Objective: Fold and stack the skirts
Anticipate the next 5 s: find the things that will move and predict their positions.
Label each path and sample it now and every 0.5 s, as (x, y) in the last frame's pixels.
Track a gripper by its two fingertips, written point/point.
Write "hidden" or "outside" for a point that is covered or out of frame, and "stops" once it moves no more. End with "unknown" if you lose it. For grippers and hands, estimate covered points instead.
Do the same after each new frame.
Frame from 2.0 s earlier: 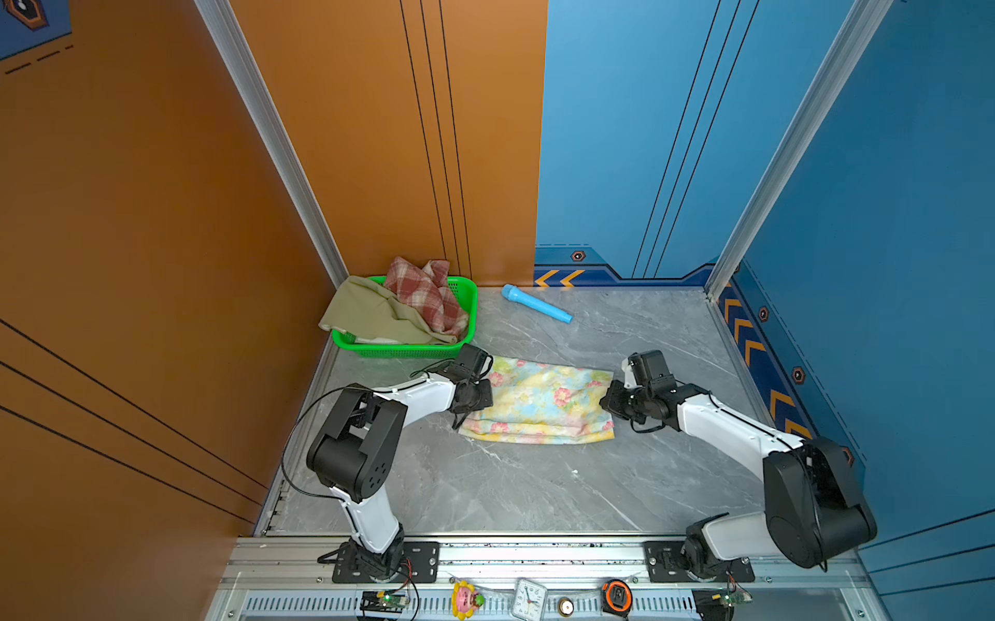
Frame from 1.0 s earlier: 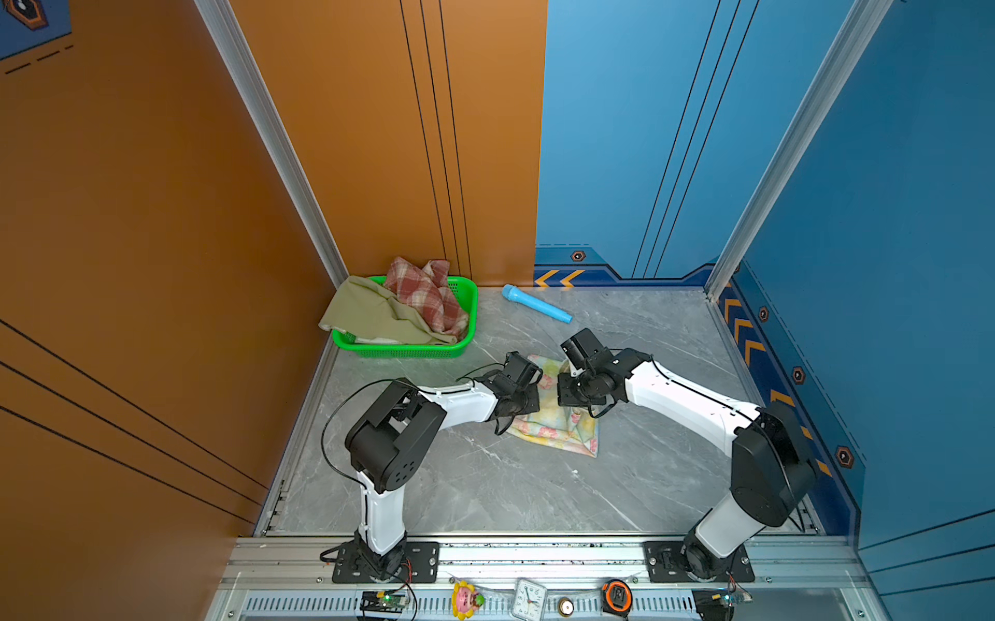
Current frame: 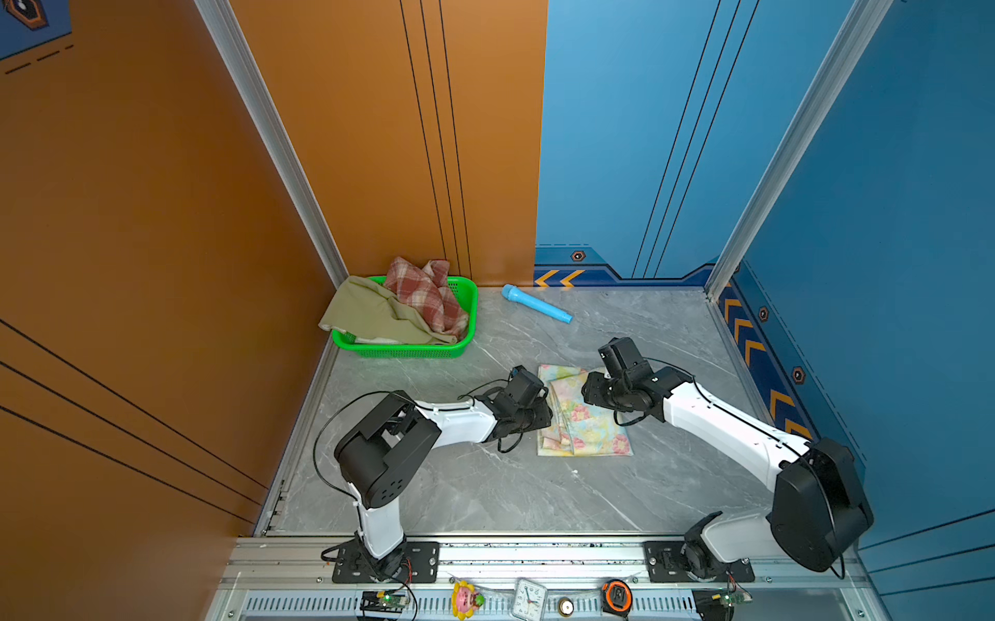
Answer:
robot's left gripper: (535, 418)/(550, 414) (528, 417)/(541, 414) (541, 411)/(544, 410) (545, 409)/(546, 409) (546, 409)/(546, 409) (546, 409)/(547, 409) (546, 409)/(547, 409) (544, 410)/(545, 410) (526, 414)/(530, 412) (527, 418)/(527, 418) (546, 419)/(546, 419)
robot's right gripper: (583, 391)/(601, 395) (567, 412)/(586, 412) (559, 418)/(575, 417) (569, 418)/(570, 418) (570, 407)/(570, 407) (562, 406)/(563, 406) (552, 401)/(552, 401) (546, 406)/(553, 410) (543, 396)/(553, 407) stops

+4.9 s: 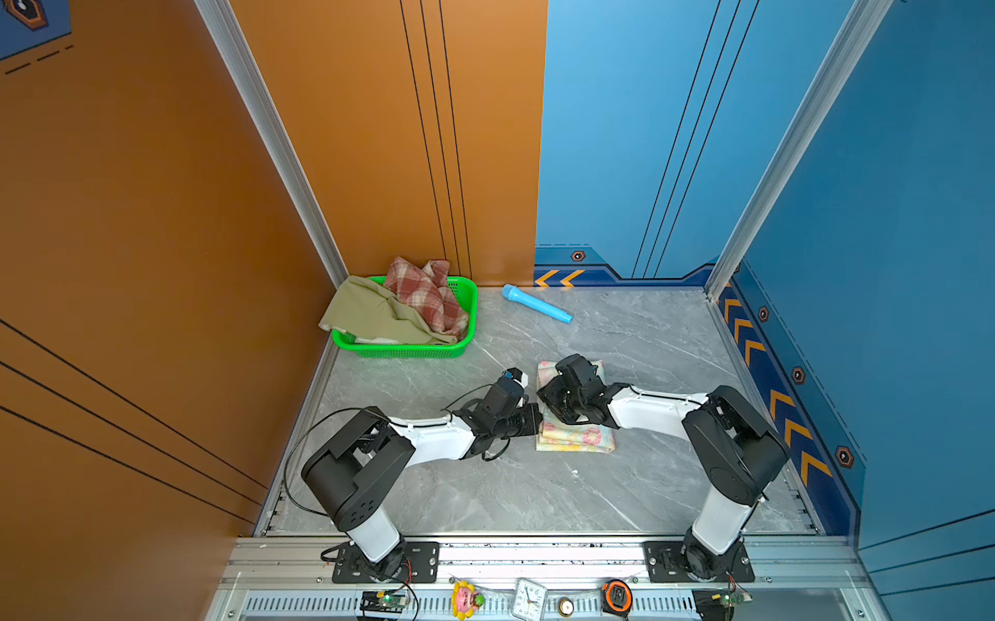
robot's right gripper: (538, 393)/(549, 405) (541, 394)/(553, 407) (541, 390)/(556, 407) (569, 368)/(584, 384) (584, 380)/(598, 386) (586, 381)/(602, 387) (595, 431)/(611, 435) (589, 381)/(605, 386) (580, 380)/(596, 384) (603, 383)/(625, 391) (597, 403)/(617, 412)

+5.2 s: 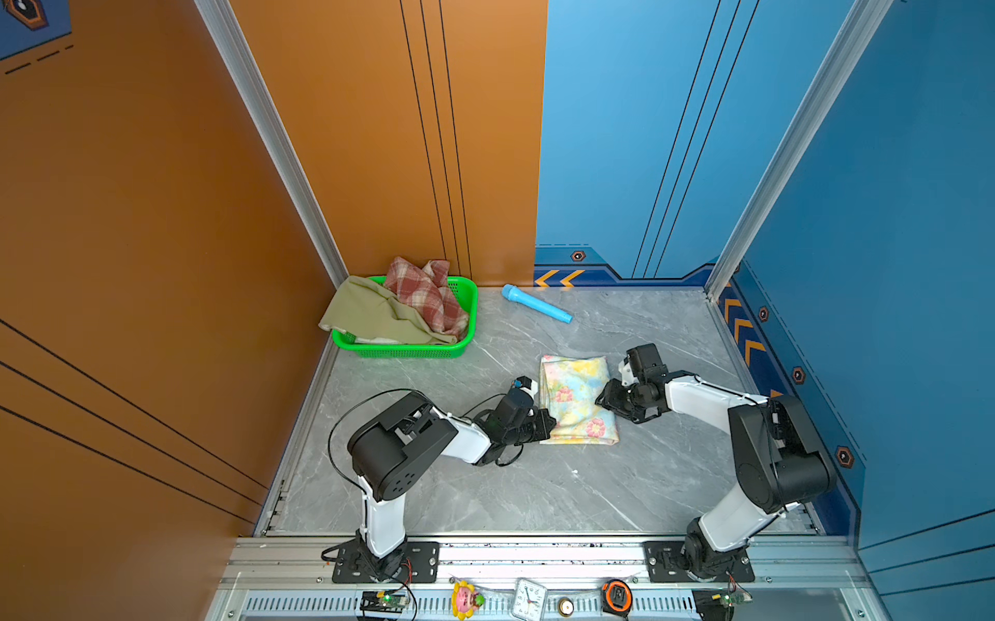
pastel floral skirt: (577, 402) (580, 394) (650, 362) (674, 334) (669, 315) stops
red plaid skirt: (428, 297) (428, 297) (428, 297) (428, 297) (428, 297) (428, 297) (428, 297) (428, 297) (429, 295) (429, 285) (433, 262)
robot's left gripper: (554, 423)/(554, 422) (554, 415)/(558, 414) (541, 398)/(557, 396) (529, 400)/(545, 397) (522, 397)/(539, 393) (493, 361)/(527, 355) (420, 322)/(457, 313) (416, 296)/(451, 292) (429, 290)/(430, 290) (405, 237)/(406, 236) (410, 196)/(411, 195)
robot's right gripper: (596, 403)/(610, 409) (607, 399)/(608, 400) (674, 372)/(675, 373) (692, 339)/(692, 340) (669, 324)/(669, 327) (673, 315)/(682, 343) (614, 332)/(641, 346) (594, 345)/(623, 354) (592, 345)/(621, 352) (589, 346)/(617, 353) (598, 342)/(626, 350)

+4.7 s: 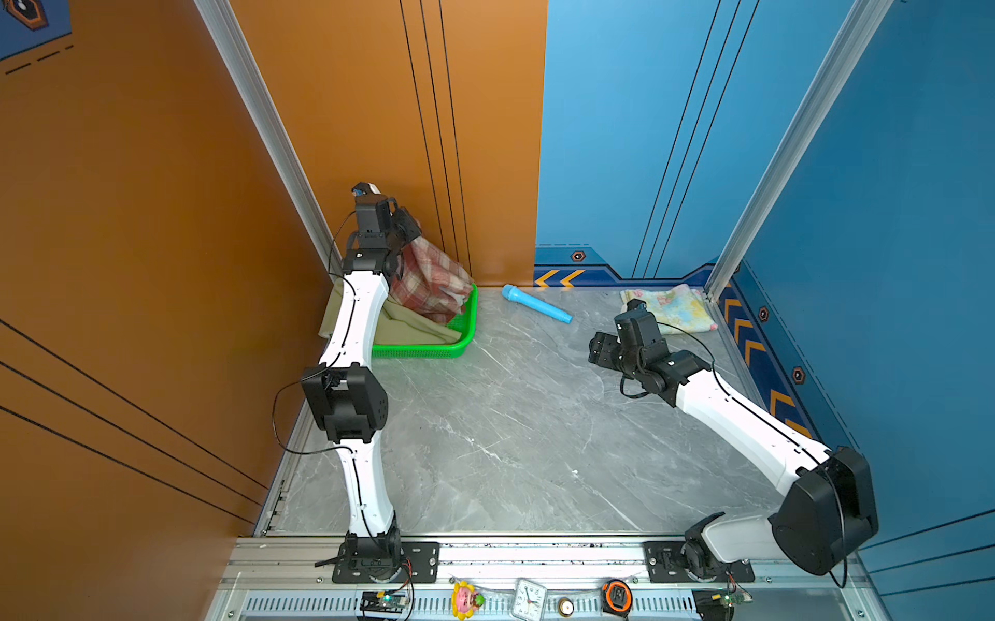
red plaid skirt: (428, 278) (438, 247) (479, 245) (558, 274) (594, 390) (583, 430) (583, 430) (572, 400) (579, 423) (586, 431) (586, 432)
robot's left gripper: (407, 217)/(407, 217) (410, 173)/(410, 172) (442, 147)/(442, 147) (581, 167)/(582, 167) (541, 335)/(549, 333) (488, 376)/(523, 371) (508, 375)/(545, 377) (485, 355)/(522, 354) (478, 360)/(515, 358) (491, 369)/(528, 370) (508, 375)/(545, 377)
robot's right gripper: (591, 343)/(620, 351) (606, 340)/(636, 349) (633, 338)/(662, 351) (676, 340)/(705, 359) (691, 360)/(720, 381) (631, 400)/(662, 412) (600, 398)/(620, 403) (602, 340)/(603, 340) (595, 375)/(605, 373) (613, 385)/(645, 386) (588, 408)/(616, 406)

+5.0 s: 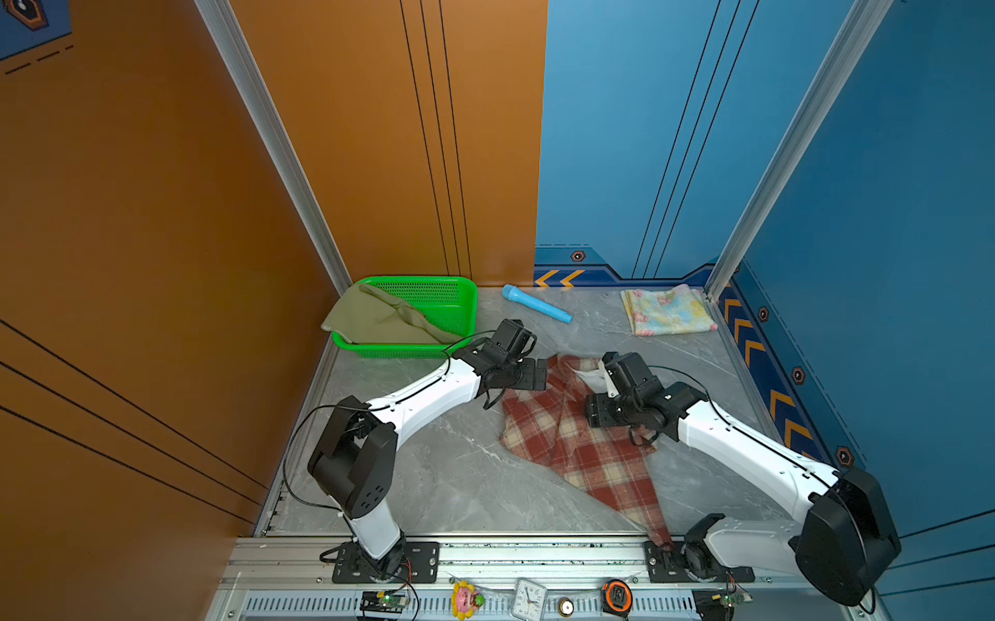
red plaid skirt: (586, 432) (587, 434) (588, 435) (588, 434) (596, 422) (599, 359) (601, 379) (565, 414) (551, 418) stops
robot's left gripper: (508, 374)/(545, 376) (524, 364)/(559, 362) (556, 362)/(587, 371) (550, 368)/(570, 377) (552, 351)/(553, 351) (524, 289)/(525, 289) (521, 321)/(522, 322) (493, 318)/(514, 321) (473, 340)/(512, 346) (443, 402)/(482, 406) (439, 401)/(478, 403)
robot's right gripper: (584, 411)/(612, 409) (587, 411)/(615, 410) (635, 406)/(663, 420) (642, 429)/(660, 441) (657, 390)/(658, 391) (695, 318)/(696, 319) (736, 321)/(737, 321) (636, 334)/(657, 339) (637, 375)/(667, 388) (634, 424)/(654, 433) (649, 429)/(650, 429)

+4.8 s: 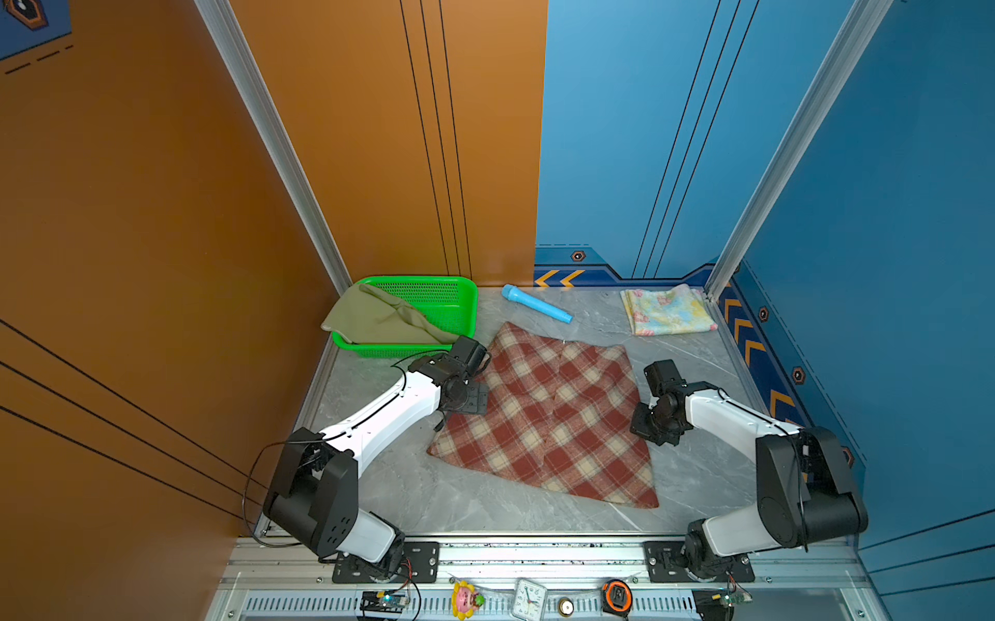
red plaid skirt: (550, 418) (567, 412) (574, 410) (574, 410) (561, 406) (558, 408) (557, 412) (562, 415) (591, 415) (608, 415) (609, 415)
robot's left gripper: (439, 401)/(477, 403) (440, 401)/(479, 403) (454, 411)/(491, 414) (459, 413)/(494, 414) (460, 438)/(476, 437) (478, 437)/(479, 436) (481, 435)/(482, 435) (545, 451)/(565, 454) (511, 432)/(539, 433) (493, 406)/(518, 402) (516, 388)/(526, 387)
robot's right gripper: (641, 435)/(641, 435) (659, 390)/(677, 400) (678, 424)/(708, 446) (681, 448)/(683, 450) (654, 398)/(654, 398) (540, 410)/(541, 410) (520, 406)/(554, 403) (653, 356)/(685, 379) (610, 381)/(645, 391) (563, 392)/(590, 390) (597, 396)/(622, 397)

